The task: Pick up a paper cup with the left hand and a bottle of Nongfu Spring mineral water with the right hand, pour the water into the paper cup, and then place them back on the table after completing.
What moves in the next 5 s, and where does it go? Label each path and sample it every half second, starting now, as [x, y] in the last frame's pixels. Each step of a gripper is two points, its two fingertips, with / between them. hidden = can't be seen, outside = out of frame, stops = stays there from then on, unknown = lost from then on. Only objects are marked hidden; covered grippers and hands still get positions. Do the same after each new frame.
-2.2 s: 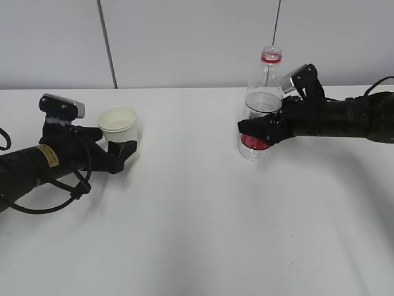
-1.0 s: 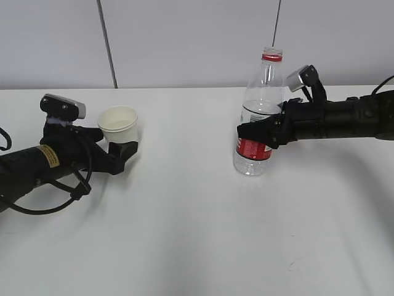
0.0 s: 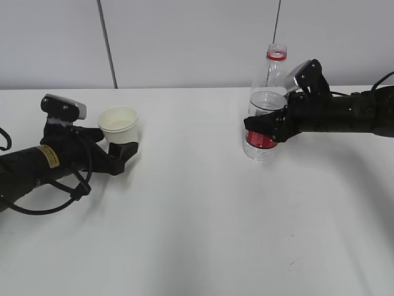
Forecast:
robot's left gripper: [110, 137]/[132, 146] [111, 137]/[132, 146] [111, 137]/[132, 146] [113, 138]/[135, 147] [113, 138]/[135, 147] [113, 138]/[135, 147] [112, 138]/[134, 147] [111, 138]/[133, 147] [111, 138]/[133, 146] [109, 141]/[131, 148] [86, 138]/[111, 144]
robot's right gripper: [250, 126]/[261, 113] [253, 137]/[267, 119] [261, 140]/[273, 125] [266, 140]/[278, 127] [266, 140]/[278, 127] [266, 141]/[281, 125] [268, 146]/[285, 132] [277, 141]/[293, 133] [288, 149]/[305, 140] [300, 137]/[319, 128] [303, 133]/[323, 124]

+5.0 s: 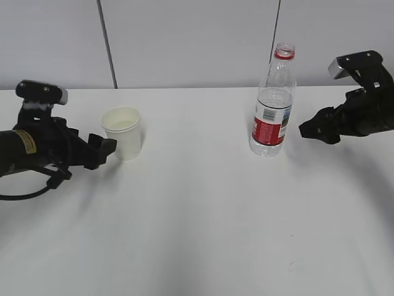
robot's left gripper: [83, 136]/[109, 142] [30, 148]/[64, 147] outside/[37, 144] outside/[33, 134] outside outside outside stops
robot's right gripper: [303, 132]/[323, 123] [308, 119]/[330, 110] [310, 117]/[332, 109] [318, 114]/[342, 106] [319, 113]/[342, 106] [318, 112]/[343, 106] [318, 112]/[343, 107] [319, 112]/[343, 106] [328, 109]/[355, 103] [340, 104]/[368, 102] [349, 82]/[379, 82]

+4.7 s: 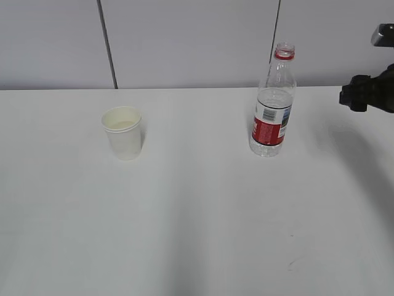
robot's right gripper: [342, 100]/[371, 100] [359, 82]/[391, 82] outside outside outside outside outside outside outside stops

